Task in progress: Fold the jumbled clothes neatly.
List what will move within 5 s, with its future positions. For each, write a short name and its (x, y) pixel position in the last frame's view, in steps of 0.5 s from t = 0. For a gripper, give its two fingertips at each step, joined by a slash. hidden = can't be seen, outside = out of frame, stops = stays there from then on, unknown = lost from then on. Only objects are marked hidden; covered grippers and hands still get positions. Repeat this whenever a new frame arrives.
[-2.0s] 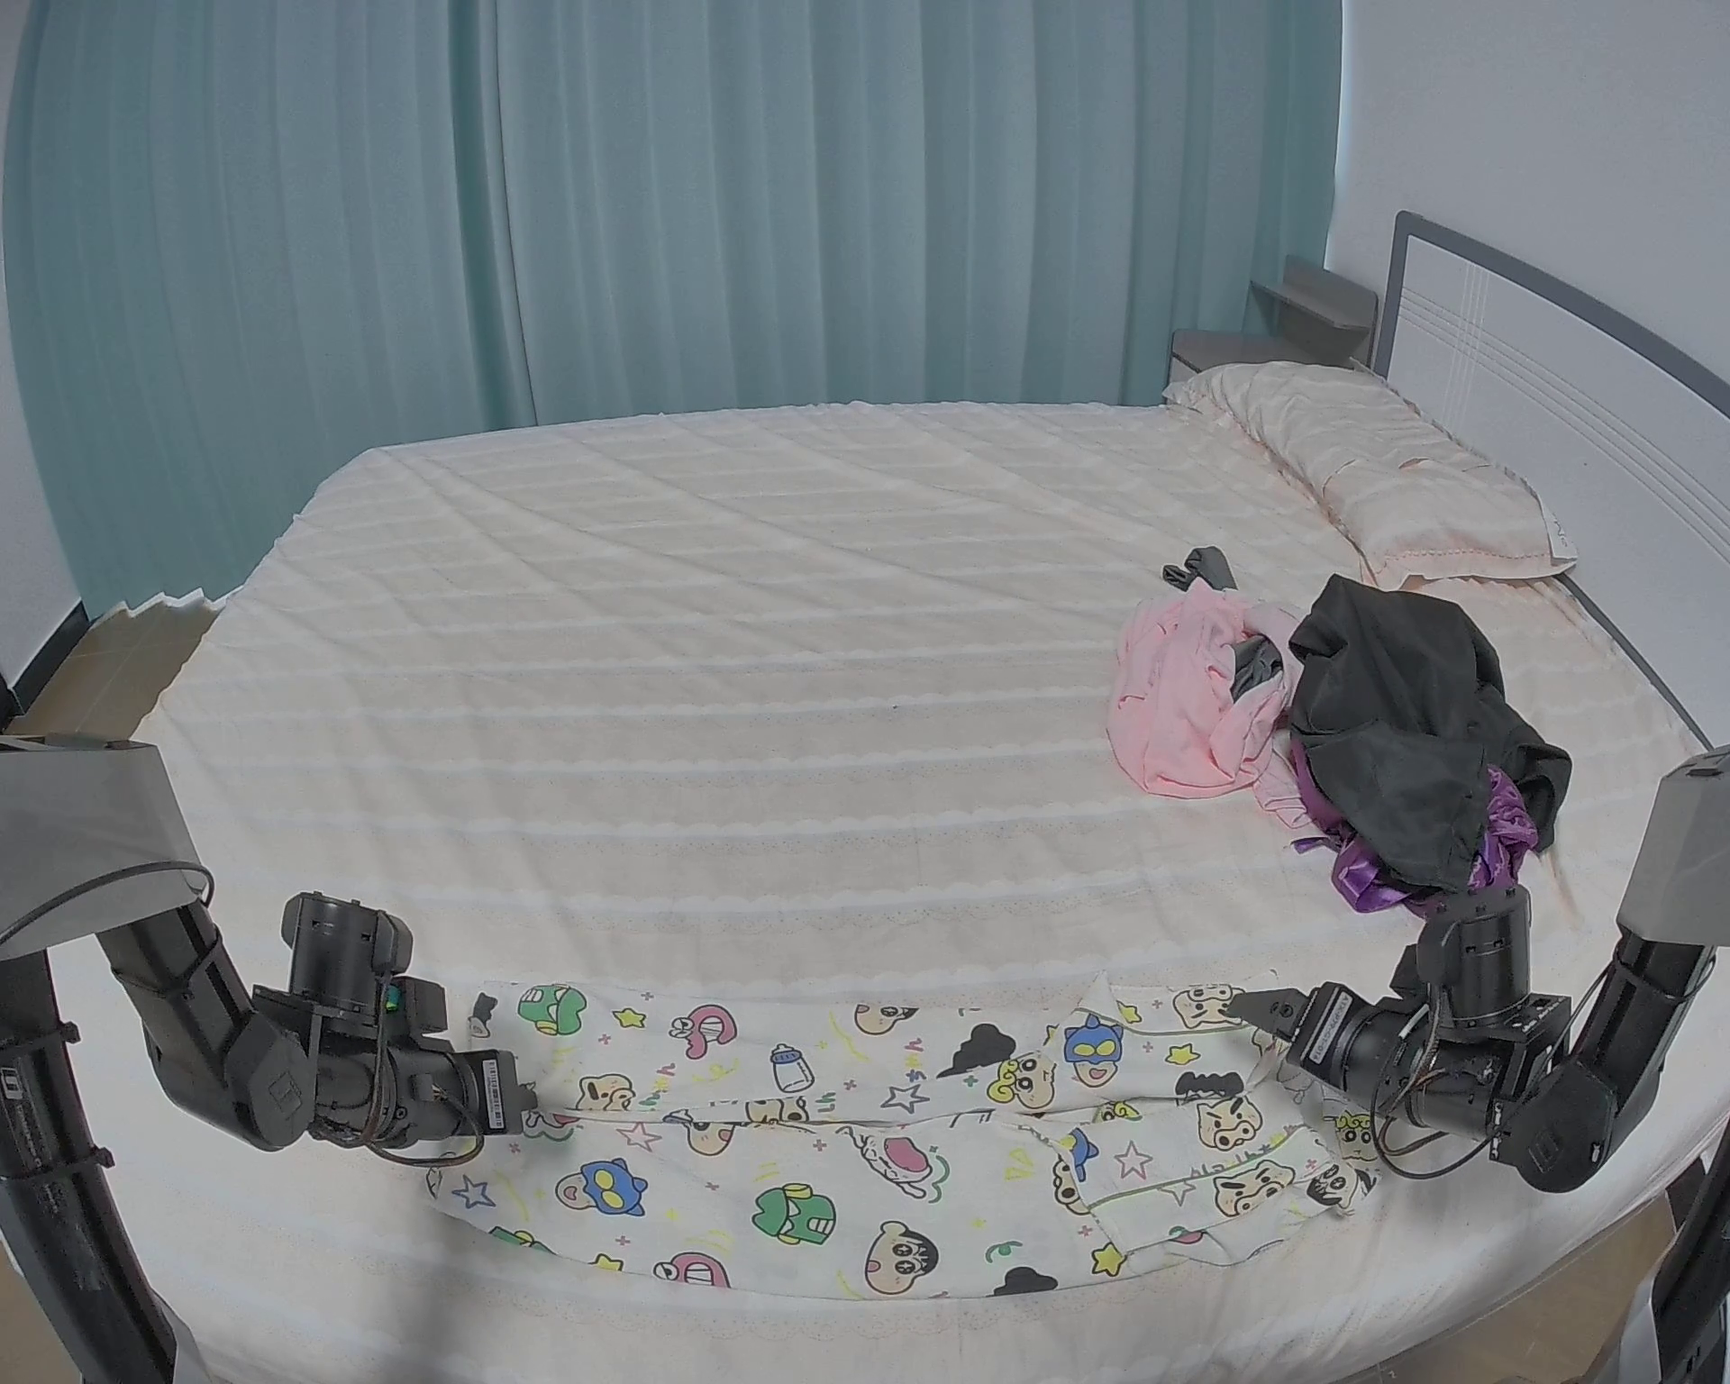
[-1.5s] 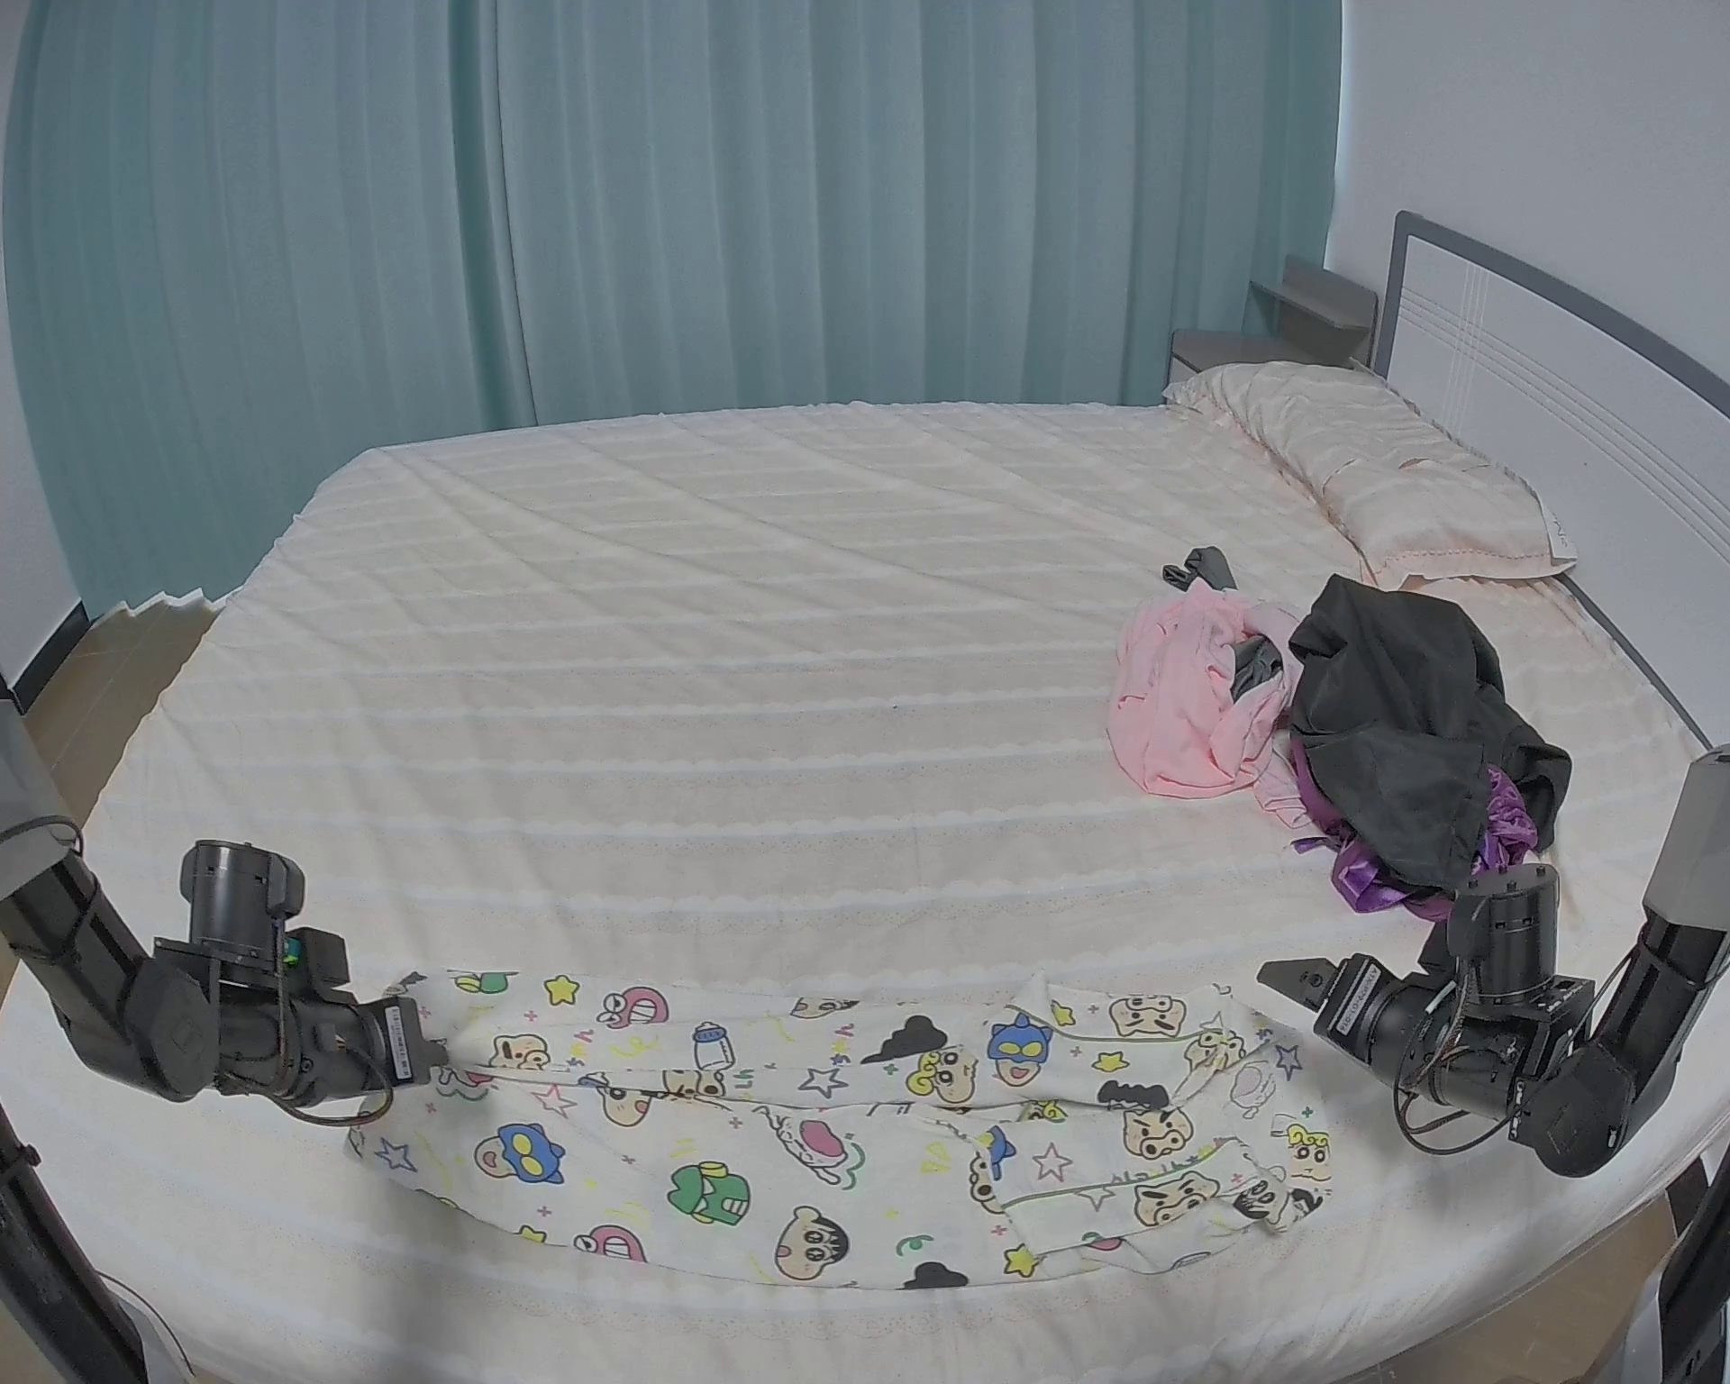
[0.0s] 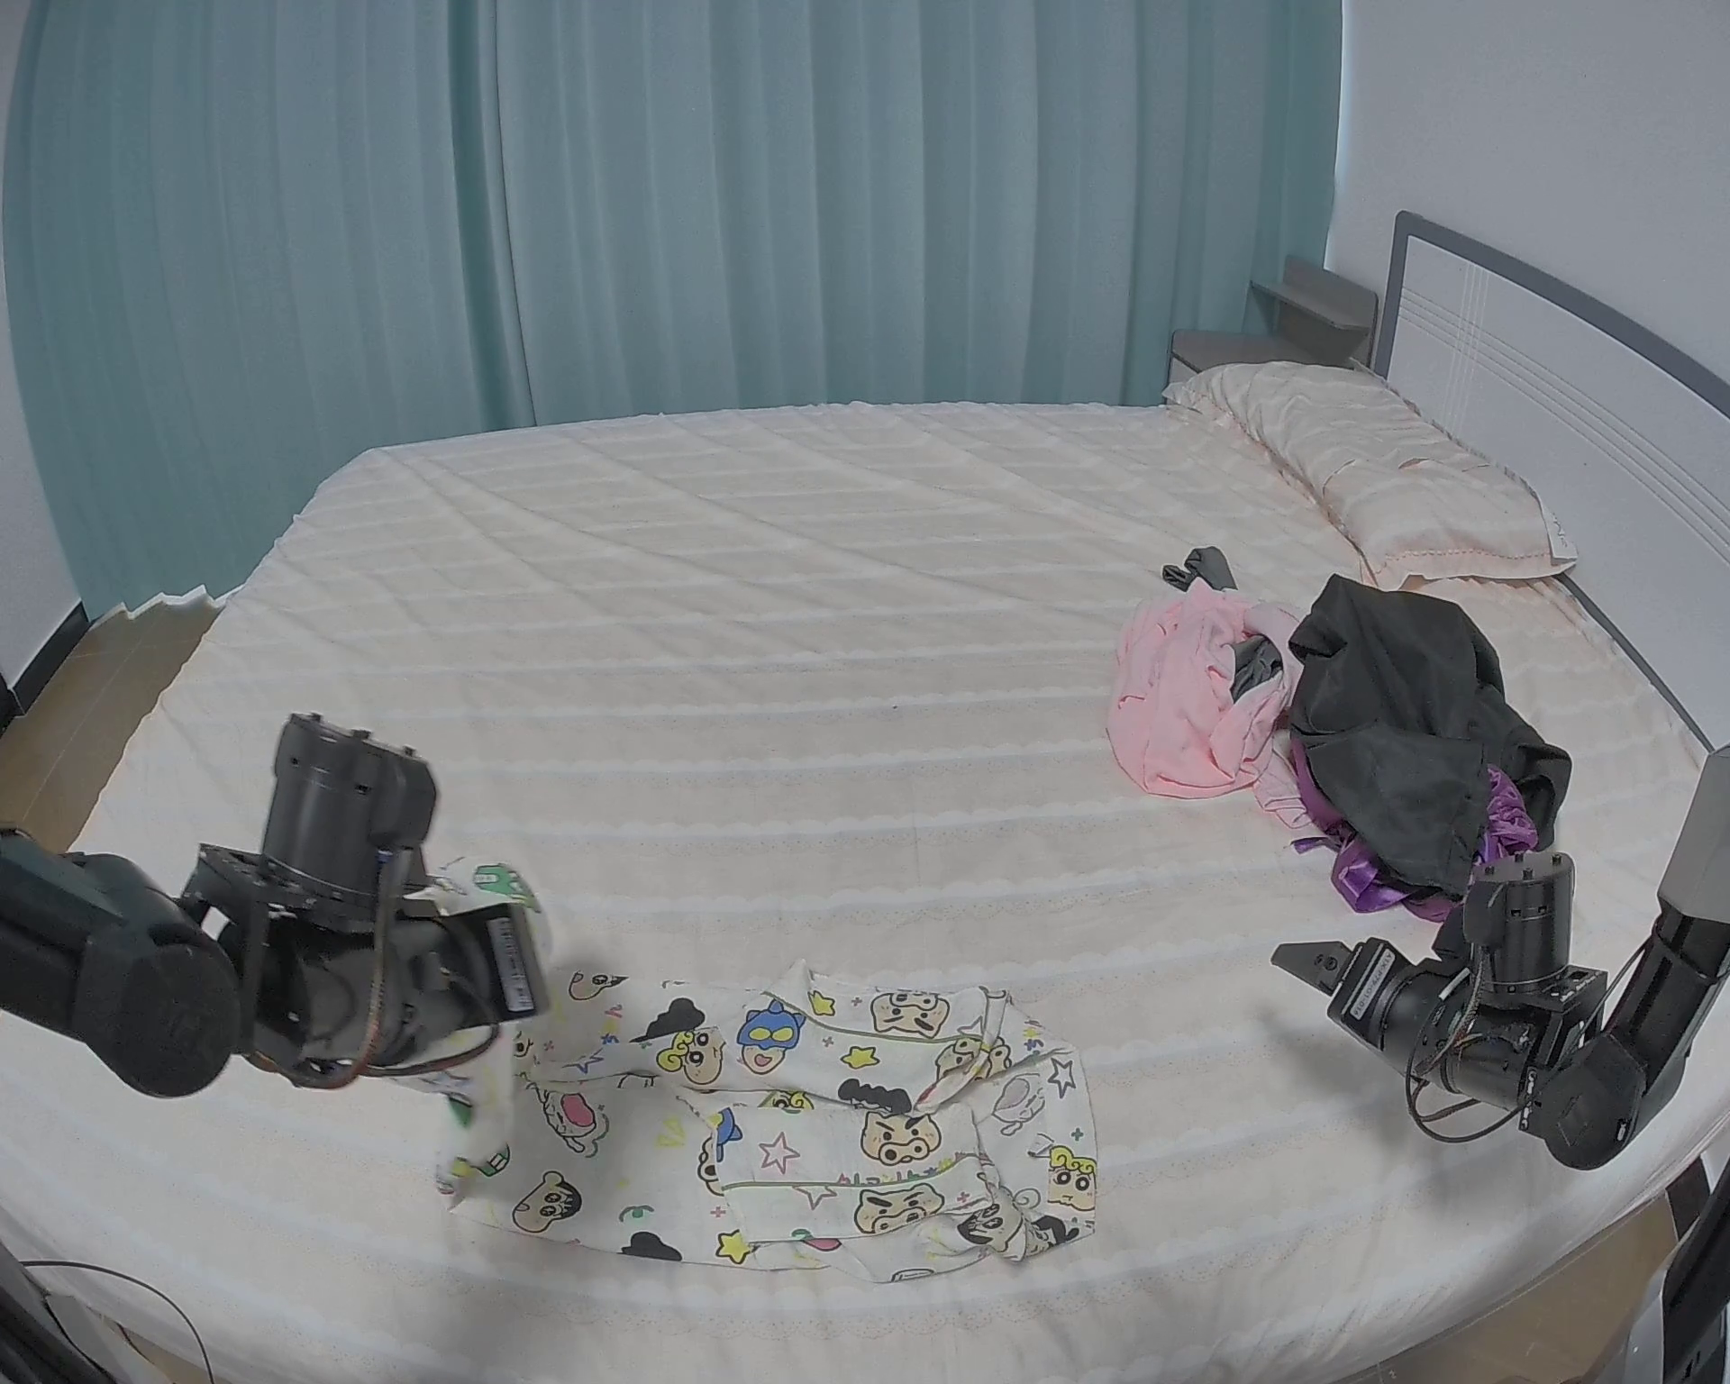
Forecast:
white cartoon-print shirt: (757, 1108) (829, 1117) (849, 1118) (856, 1117) (864, 1117) (865, 1095) (863, 1076) (880, 1070) (946, 1072) (986, 1080) (989, 1084)
robot's left gripper: (508, 969)/(516, 967) (865, 1003)/(875, 1000) (962, 987)/(1003, 974) (895, 1002)/(1074, 945) (630, 1032)/(765, 952) (556, 1124)/(662, 1046) (561, 1150)/(666, 1075) (564, 1169)/(661, 1088) (554, 1167)/(645, 1082) (551, 1176)/(636, 1088) (549, 1185)/(631, 1096)
robot's right gripper: (1281, 954)/(1358, 1017) (1279, 951)/(1356, 1014) (1272, 954)/(1351, 1016) (1271, 956)/(1349, 1017) (1259, 970)/(1339, 1029) (1241, 997)/(1324, 1053) (1227, 1014)/(1311, 1070) (1225, 1022)/(1307, 1081) (1204, 1035)/(1289, 1090) (1182, 1054)/(1272, 1104) (1164, 1081)/(1257, 1125)

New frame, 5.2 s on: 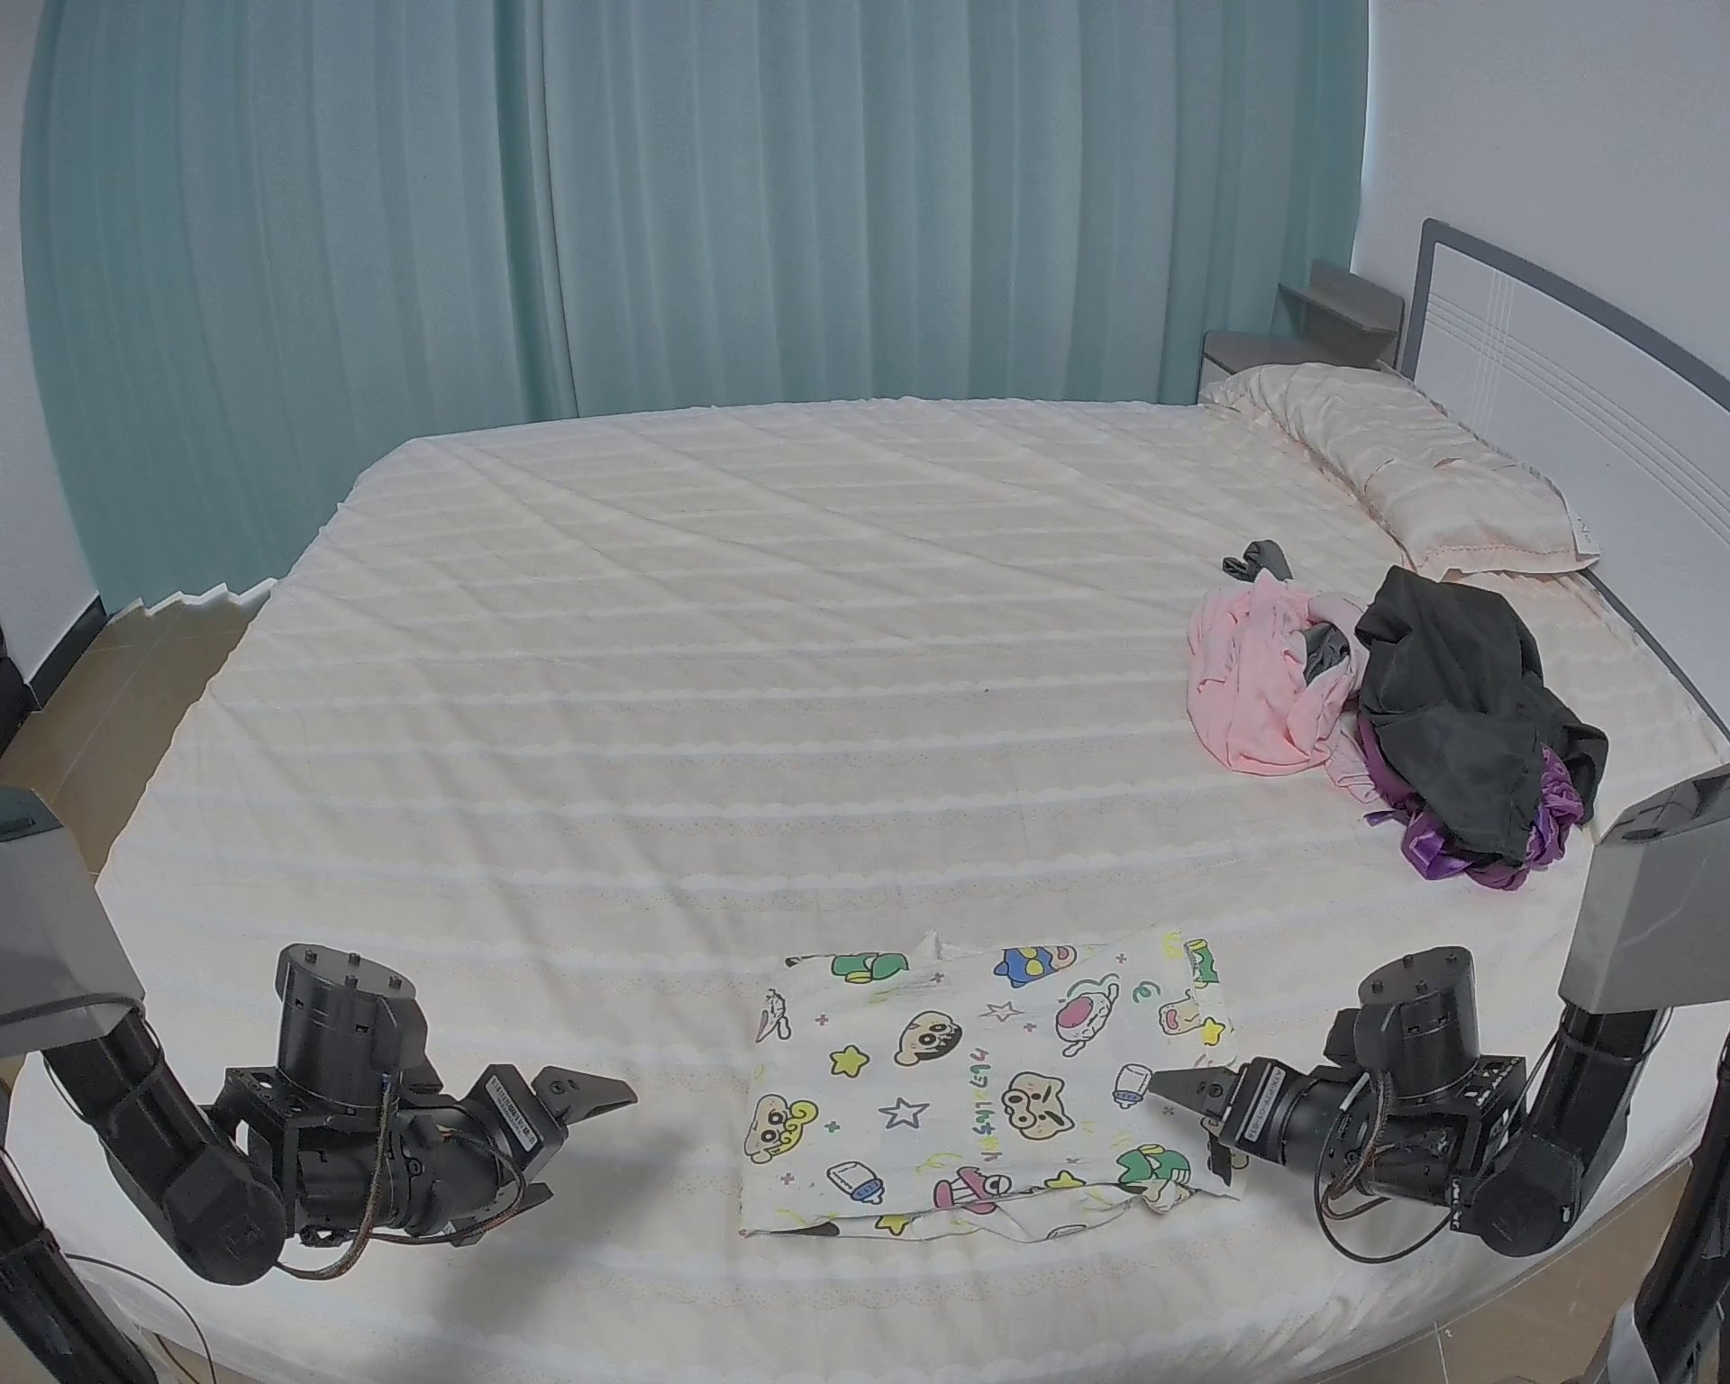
robot's right gripper: (1158, 1079)/(1249, 1122) (1172, 1111)/(1223, 1133) (1232, 1122)/(1236, 1124) (1209, 1127)/(1290, 1143) (1171, 980)/(1263, 1020) (1111, 925)/(1195, 968) (1163, 943)/(1173, 949) (1205, 928)/(1207, 930) (1192, 908)/(1232, 939) (1196, 939)/(1280, 983) (1158, 1082)/(1256, 1096)

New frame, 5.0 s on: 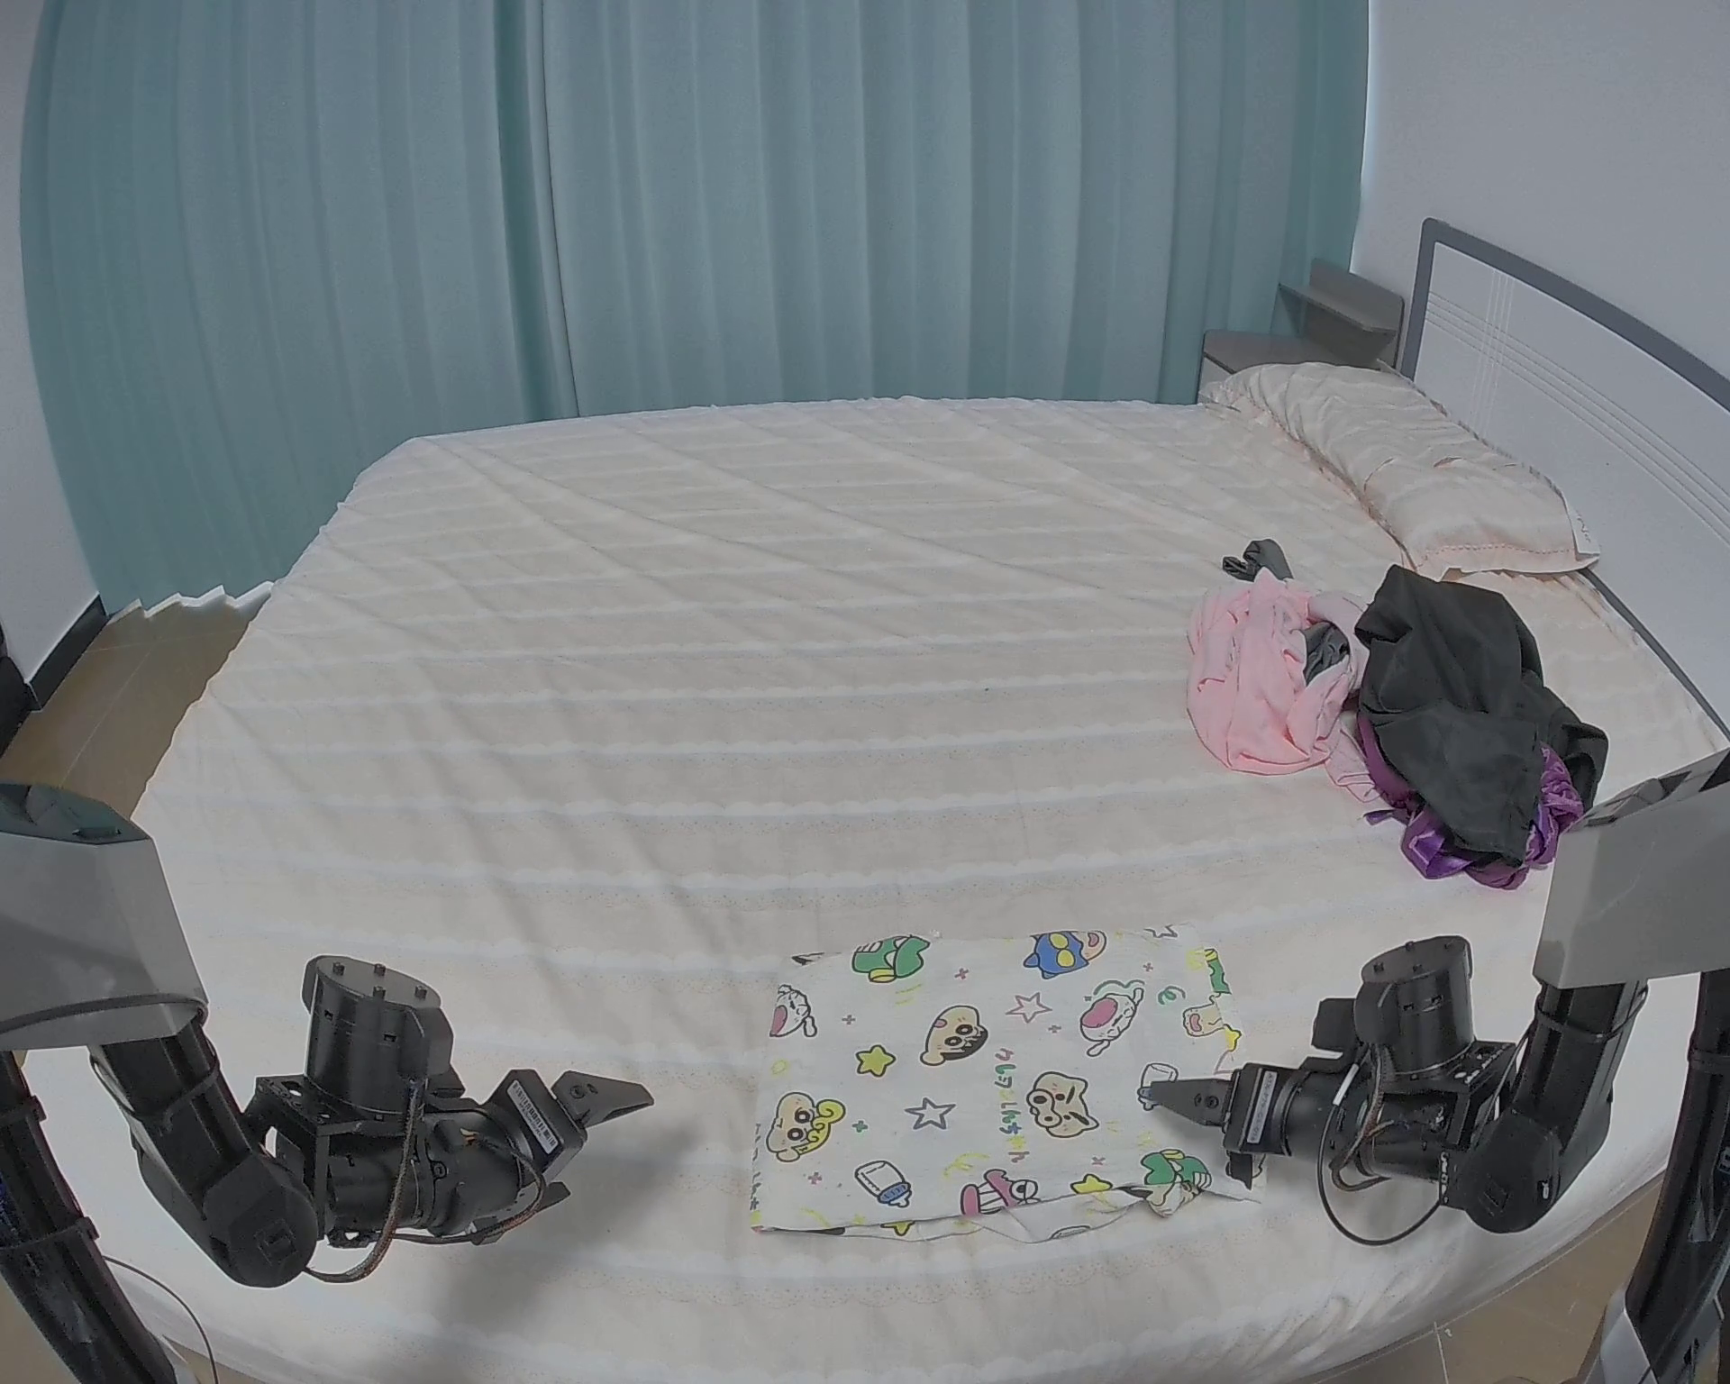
robot's left gripper: (565, 1186)/(646, 1100) (567, 1185)/(647, 1100) (567, 1186)/(647, 1100) (567, 1186)/(647, 1100) (567, 1185)/(647, 1099) (567, 1184)/(647, 1098) (567, 1184)/(647, 1098) (568, 1175)/(648, 1088) (643, 1088)/(742, 1019) (786, 1075)/(898, 1018) (862, 1087)/(882, 1078)
robot's right gripper: (1158, 1082)/(1256, 1096) (1146, 1133)/(1246, 1138) (1207, 1137)/(1212, 1137) (1233, 1146)/(1239, 1145) (1186, 1079)/(1285, 1081) (1143, 1014)/(1234, 1037) (1215, 1019)/(1219, 1021) (1202, 1002)/(1248, 1024) (1213, 989)/(1296, 1027) (1147, 1051)/(1234, 1076) (1147, 1070)/(1162, 1075)

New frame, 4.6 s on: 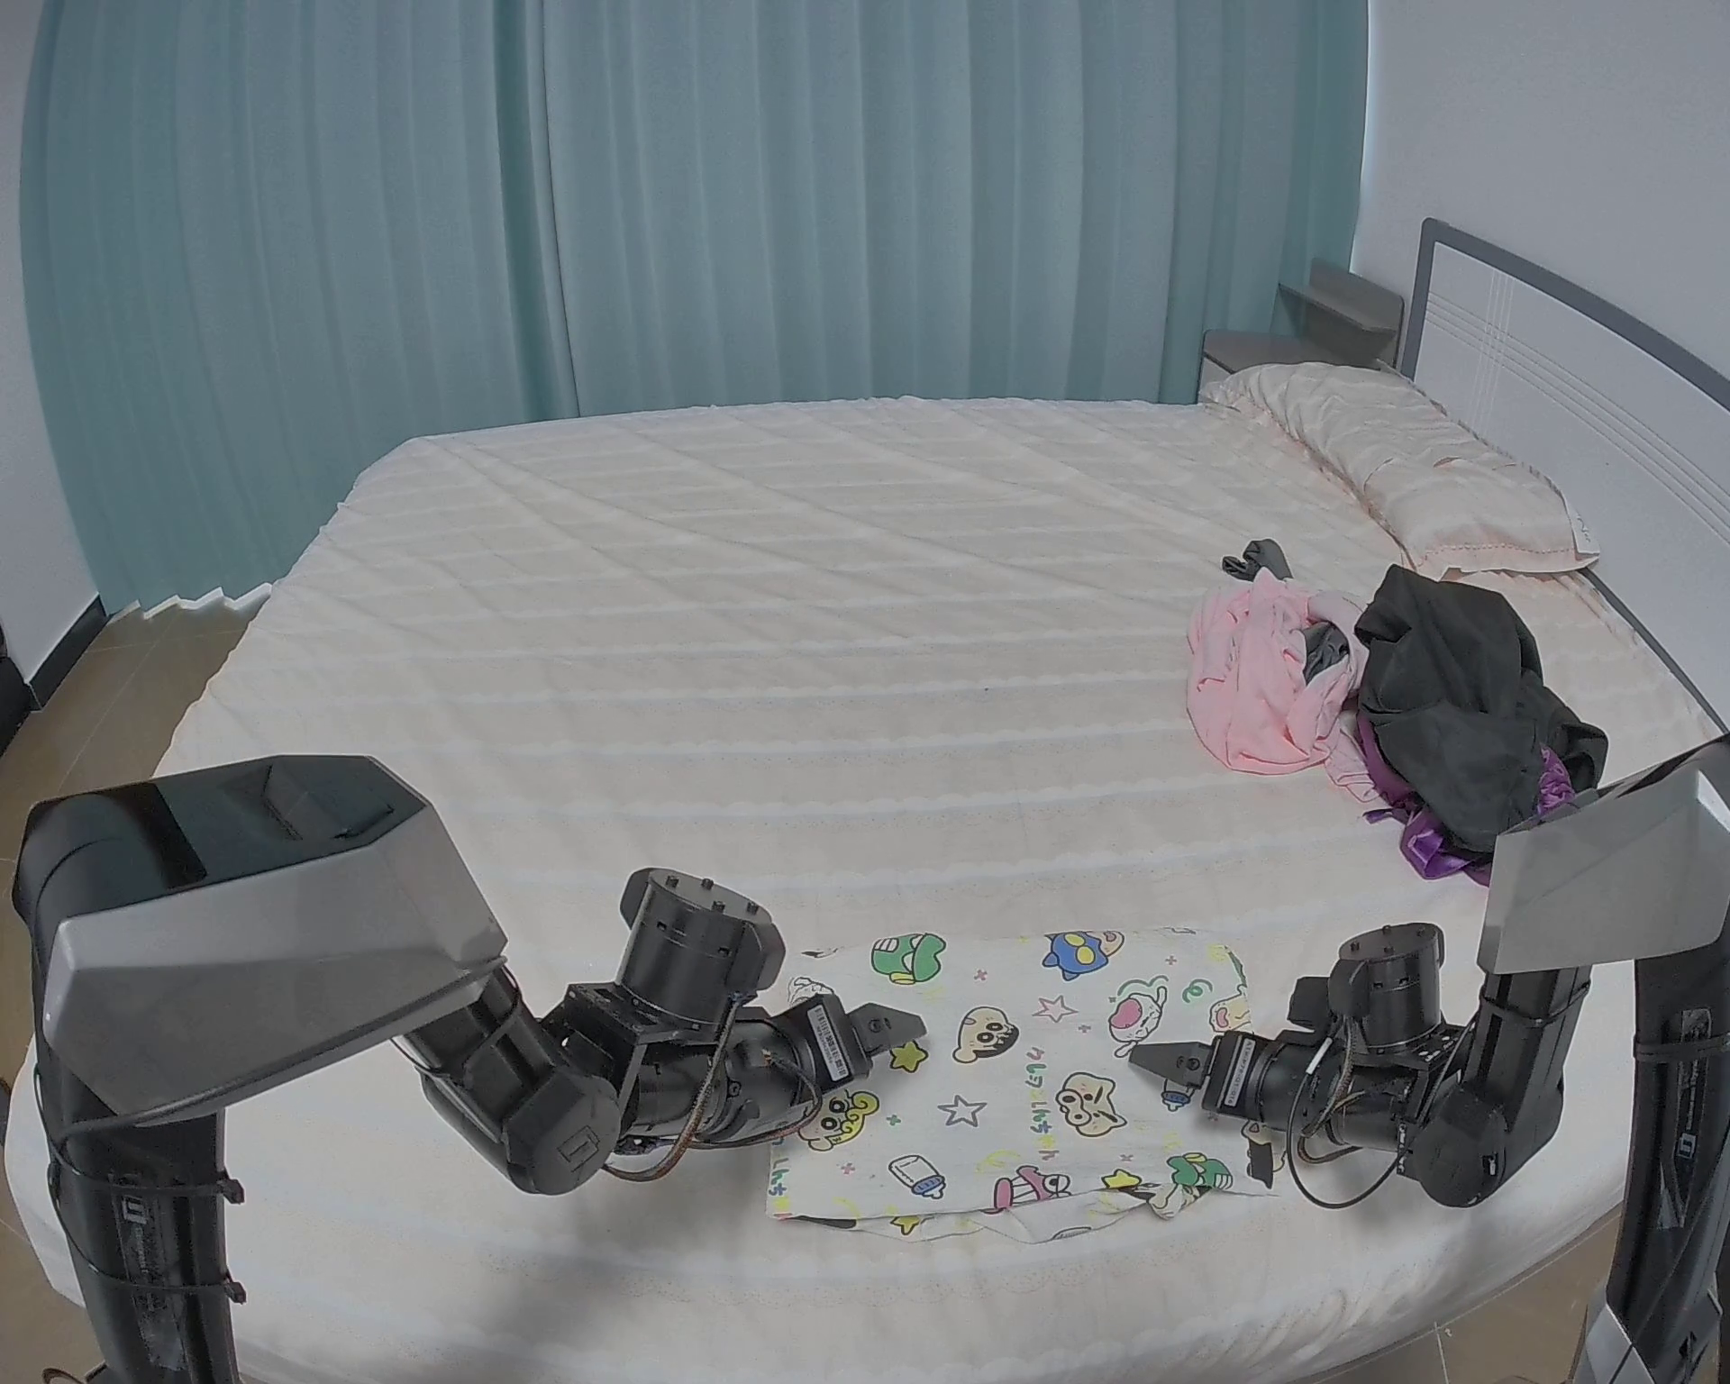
white cartoon-print shirt: (1025, 1081) (1020, 1084) (1017, 1087) (1017, 1089) (1018, 1091) (1017, 1095) (1008, 1107) (998, 1120) stops
robot's left gripper: (797, 1081)/(911, 1026) (866, 1088)/(876, 1084) (852, 1088)/(863, 1083) (851, 1080)/(862, 1074) (851, 1081)/(861, 1075) (847, 1083)/(857, 1077) (738, 1152)/(855, 1107) (670, 1148)/(782, 1089) (680, 1125)/(785, 1053) (691, 1067)/(781, 974) (750, 1071)/(833, 968)
robot's right gripper: (1136, 1053)/(1223, 1077) (1149, 1067)/(1155, 1069) (1153, 1055)/(1158, 1057) (1156, 1052)/(1161, 1054) (1163, 1043)/(1168, 1045) (1170, 1038)/(1175, 1041) (1146, 1037)/(1209, 1067) (1172, 1126)/(1255, 1126) (1228, 1178)/(1231, 1177) (1248, 1196)/(1251, 1195) (1201, 1173)/(1287, 1144)

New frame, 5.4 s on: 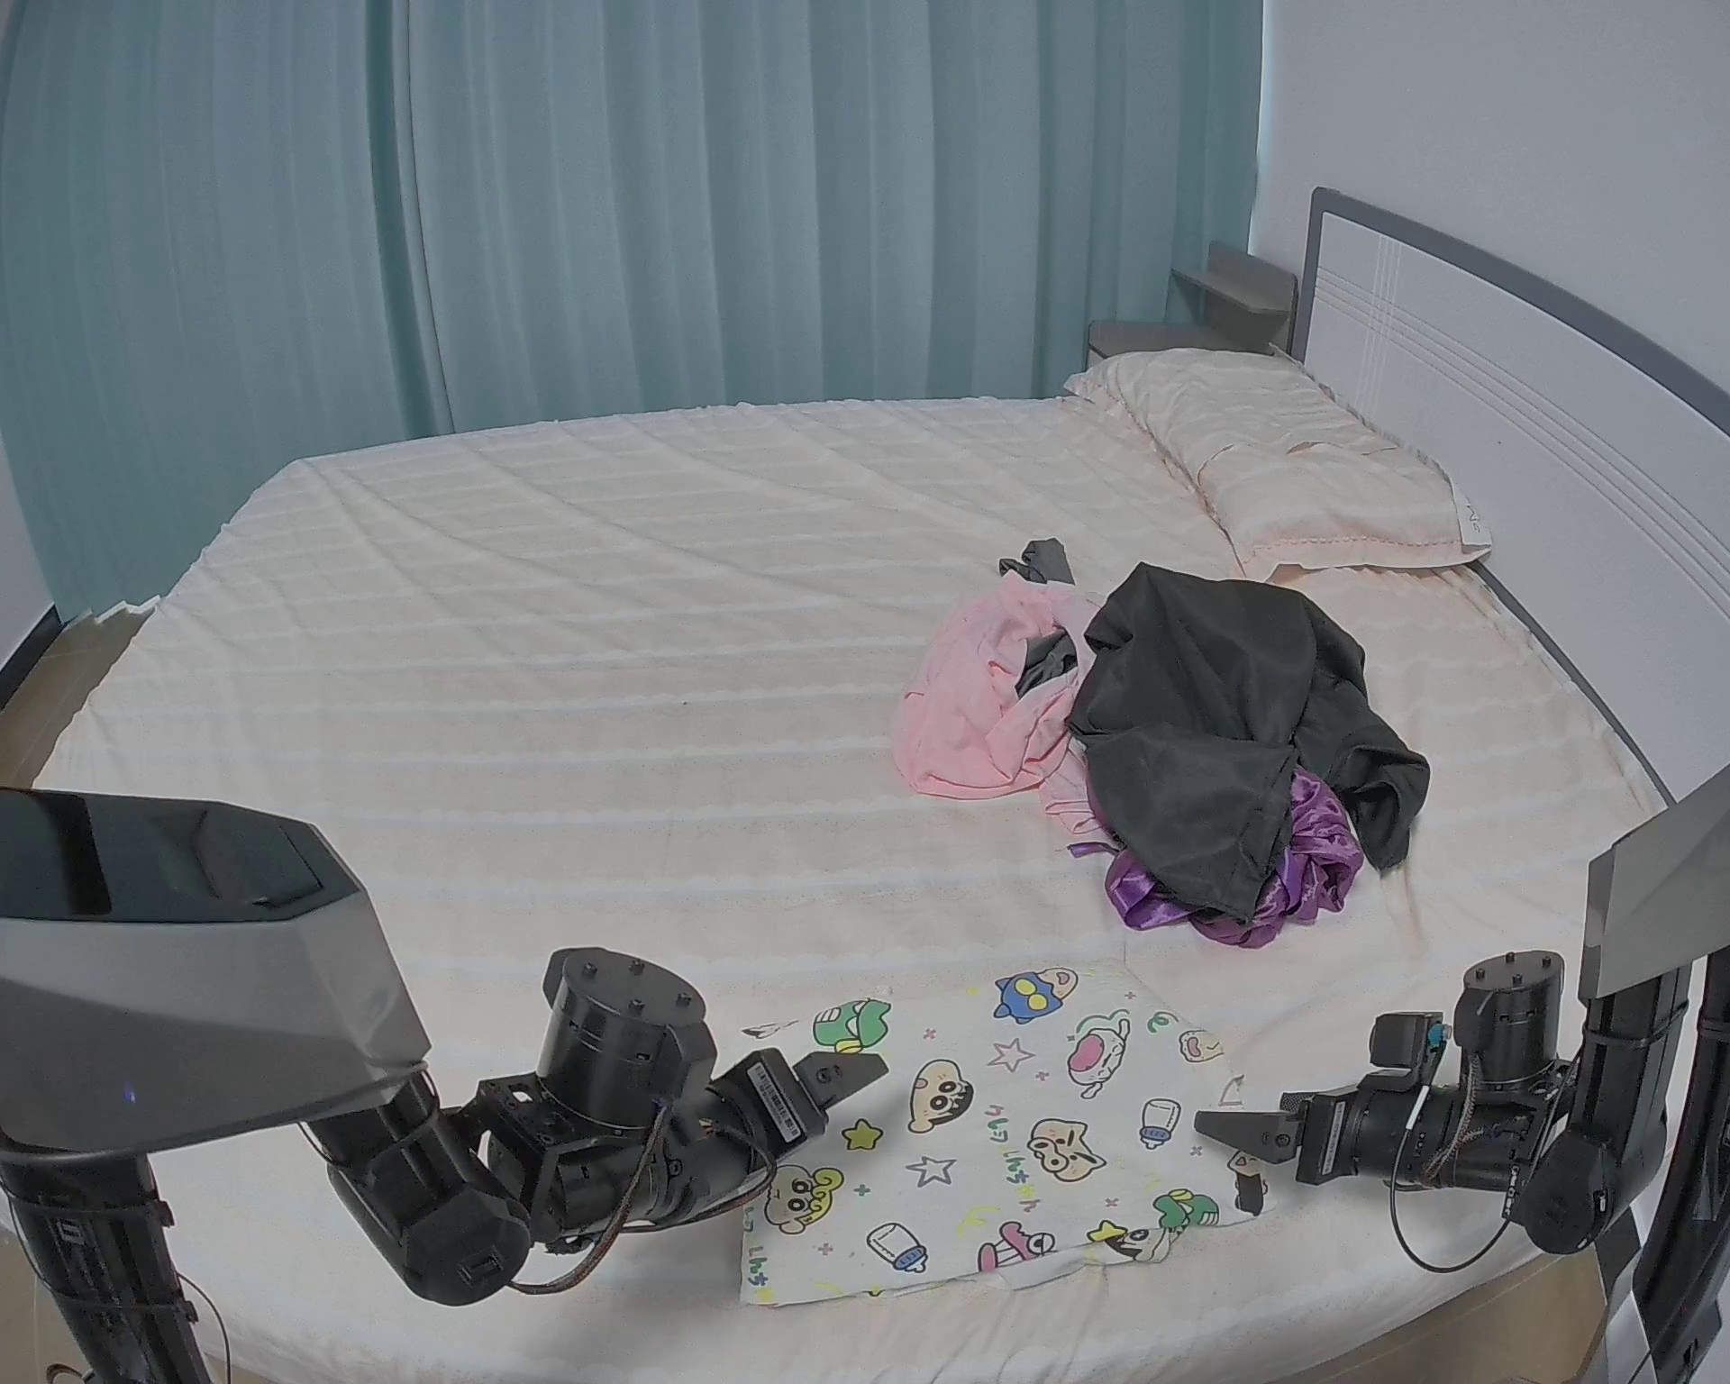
robot's left gripper: (770, 1137)/(877, 1064) (764, 1155)/(873, 1087) (751, 1123)/(854, 1045) (756, 1134)/(861, 1059) (769, 1162)/(878, 1093) (747, 1126)/(853, 1053) (521, 899)/(615, 801) (121, 819)/(206, 731) outside outside/(45, 1114) (15, 1126)/(129, 1160)
robot's right gripper: (1201, 1115)/(1285, 1100) (1190, 1031)/(1264, 1043) (1122, 951)/(1197, 989) (1128, 972)/(1131, 974) (1144, 940)/(1147, 942) (1148, 891)/(1214, 953) (1291, 823)/(1359, 884) (1506, 852)/(1567, 887) (1598, 1086)/(1661, 1060) (1601, 1189)/(1708, 1095) (1589, 1212)/(1687, 1116)

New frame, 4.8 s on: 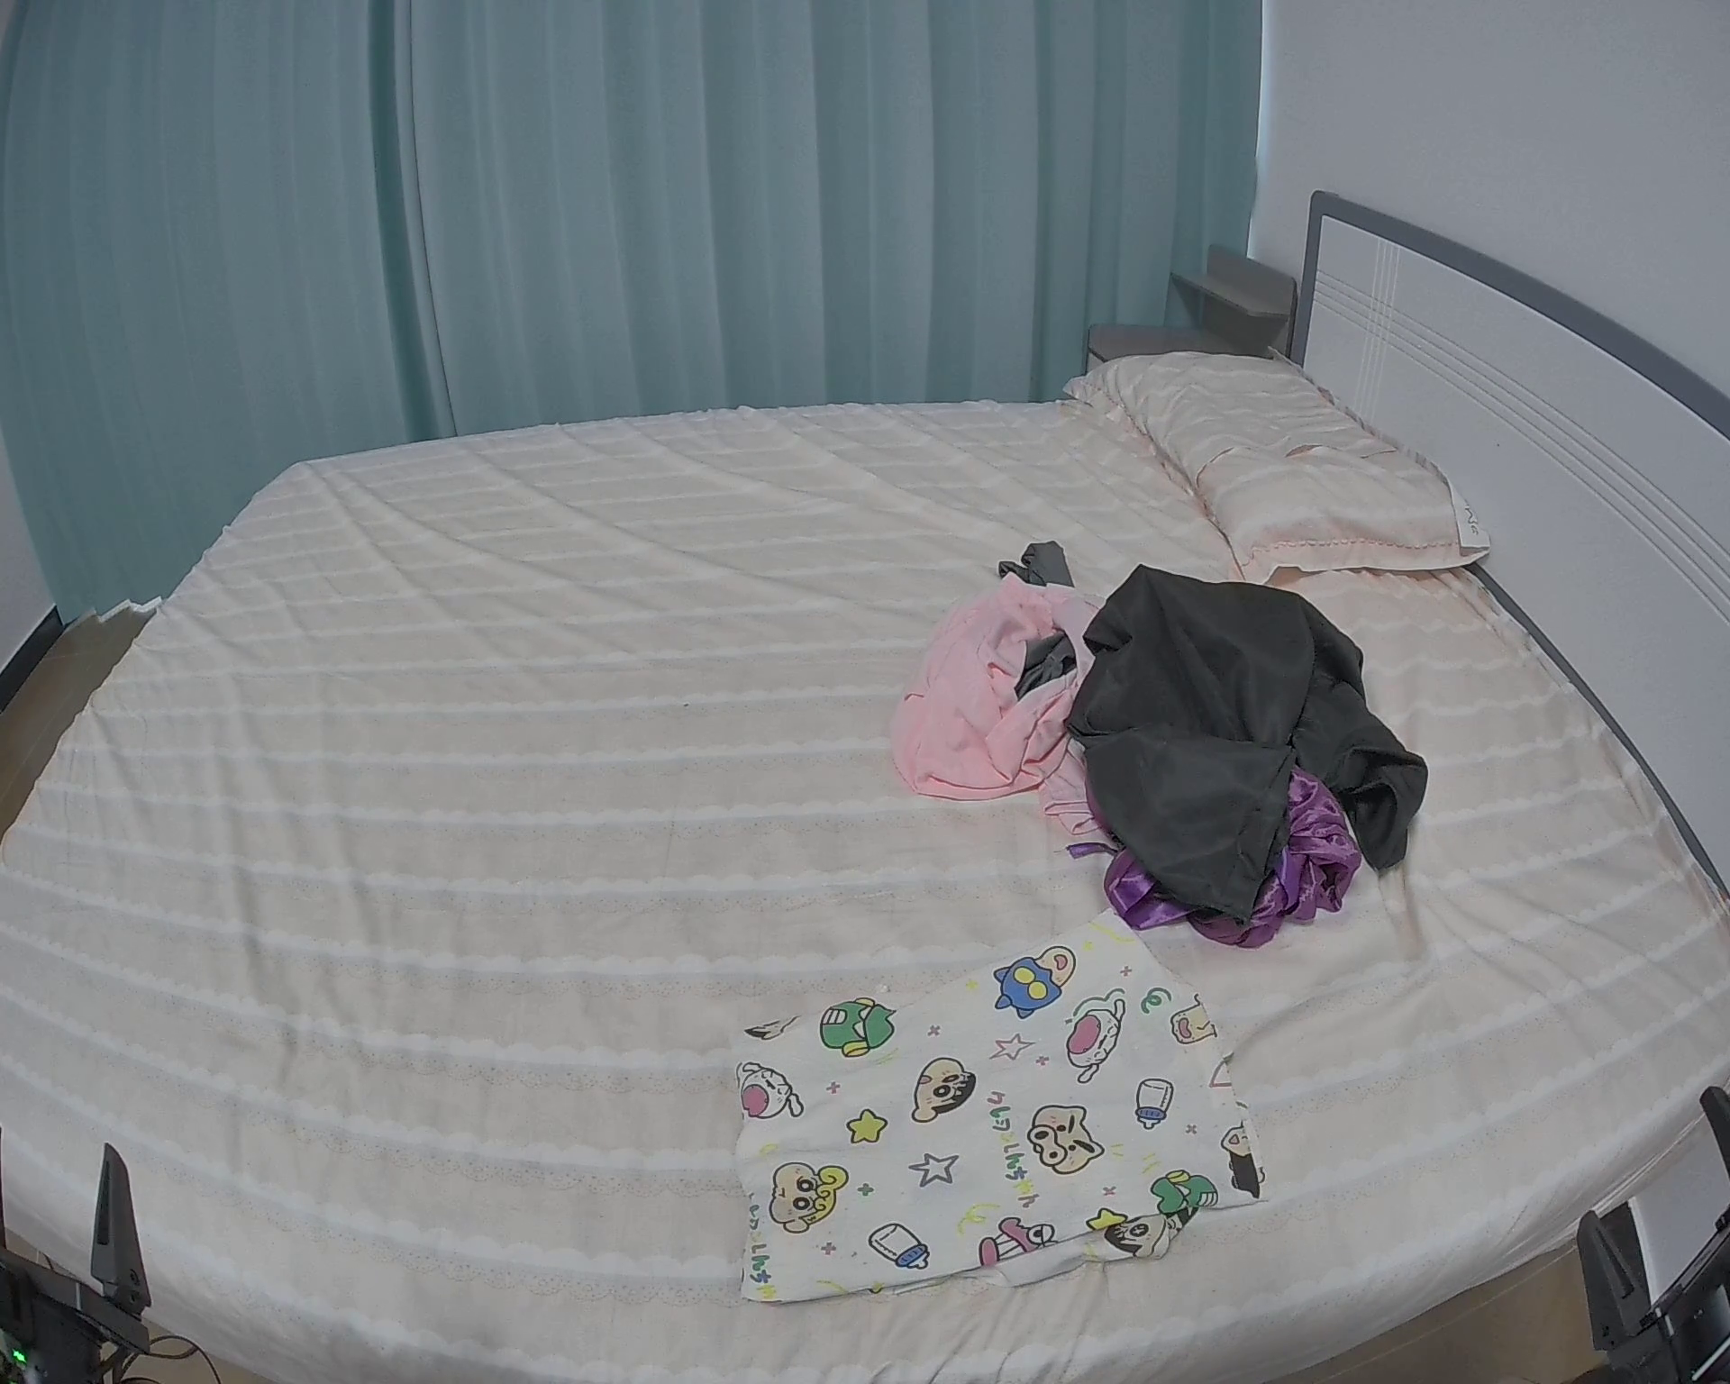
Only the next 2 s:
robot's left gripper: outside/(109, 1149) (18, 1127)/(131, 1162) (72, 1151)/(190, 1207) stops
robot's right gripper: (1592, 1208)/(1706, 1091) (1632, 1160)/(1722, 1106) (1614, 1178)/(1708, 1110) stops

